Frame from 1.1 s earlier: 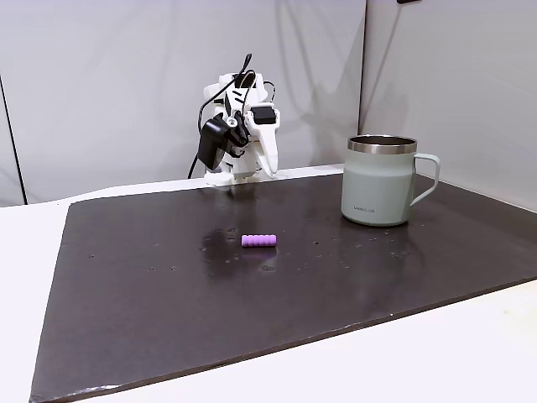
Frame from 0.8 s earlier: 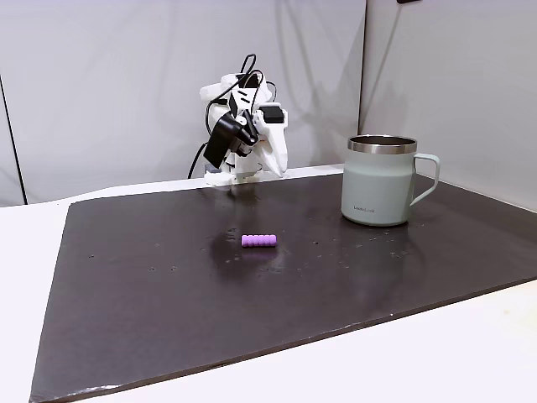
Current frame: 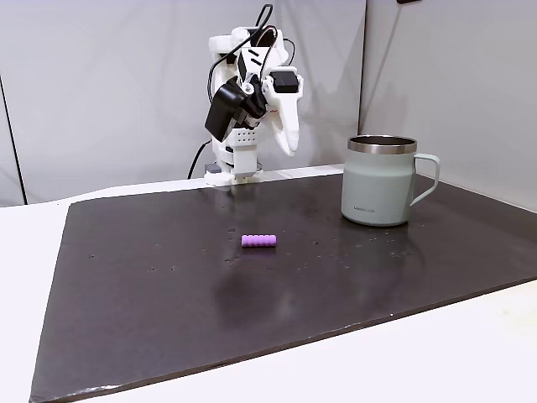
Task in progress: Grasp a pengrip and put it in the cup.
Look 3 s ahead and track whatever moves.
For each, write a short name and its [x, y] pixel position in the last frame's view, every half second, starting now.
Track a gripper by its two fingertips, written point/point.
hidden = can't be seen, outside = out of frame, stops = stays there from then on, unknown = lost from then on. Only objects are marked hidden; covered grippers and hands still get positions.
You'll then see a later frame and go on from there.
purple pen grip: [258, 241] [258, 241] [258, 241] [258, 240] [255, 237] [269, 192] [297, 130]
white robot gripper: [294, 150]/[291, 156] [274, 188]/[270, 190] [265, 227]/[263, 221] [258, 238]/[257, 232] [251, 242]/[250, 236] [265, 195]/[264, 193] [294, 131]/[291, 133]

